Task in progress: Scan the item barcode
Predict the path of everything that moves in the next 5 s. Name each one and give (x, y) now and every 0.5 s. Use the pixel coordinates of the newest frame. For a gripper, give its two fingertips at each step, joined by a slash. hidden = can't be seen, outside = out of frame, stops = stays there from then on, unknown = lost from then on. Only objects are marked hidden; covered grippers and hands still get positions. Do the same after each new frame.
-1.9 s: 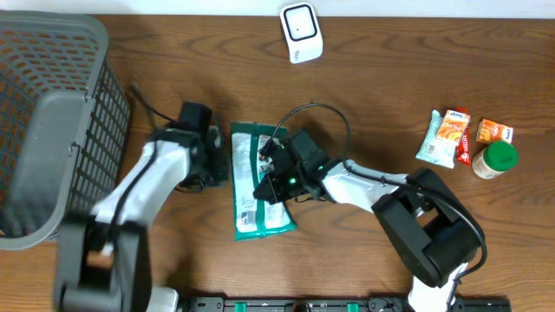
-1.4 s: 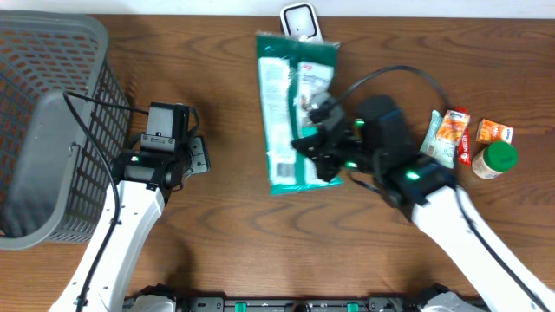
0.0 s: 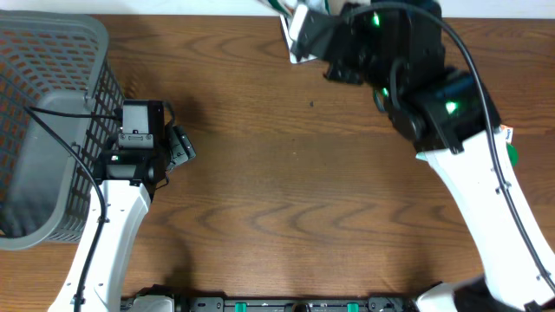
green and white flat packet: (297, 1) hidden hidden hidden (265, 10) (283, 12) (383, 36) (418, 104) (402, 115) stops
robot's right gripper: (323, 18)/(323, 18) outside outside (288, 1)/(288, 1) (277, 21)/(277, 21) (286, 11)/(286, 11) (372, 33)/(372, 33) (407, 114)/(416, 114) (399, 99)/(438, 100) stops

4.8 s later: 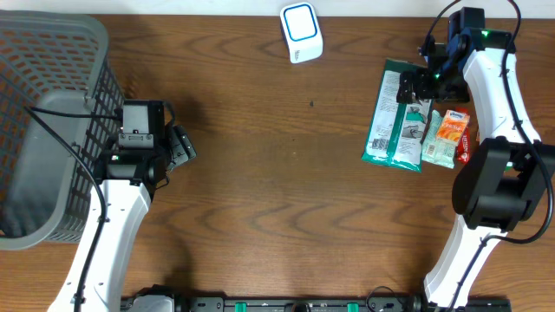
robot's left gripper: (146, 158)/(181, 142) (146, 158)/(181, 142) (146, 158)/(181, 142) (146, 158)/(181, 142) (146, 158)/(181, 142) (146, 158)/(181, 142) (146, 158)/(181, 142) (146, 158)/(181, 142) (111, 155)/(151, 135) (80, 223)/(121, 206) (62, 181)/(103, 177)
robot's right gripper: (399, 99)/(438, 100) (409, 66)/(458, 60) (485, 141)/outside (457, 198)/(534, 191) (415, 171)/(478, 162) (385, 183)/(432, 172) stops

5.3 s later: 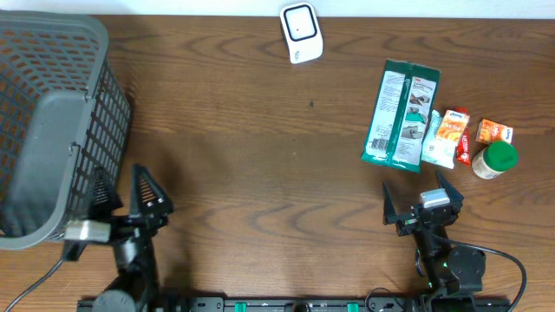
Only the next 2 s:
robot's left gripper: (102, 166)/(139, 162) (131, 172)/(164, 163) (141, 181)/(176, 172) stops

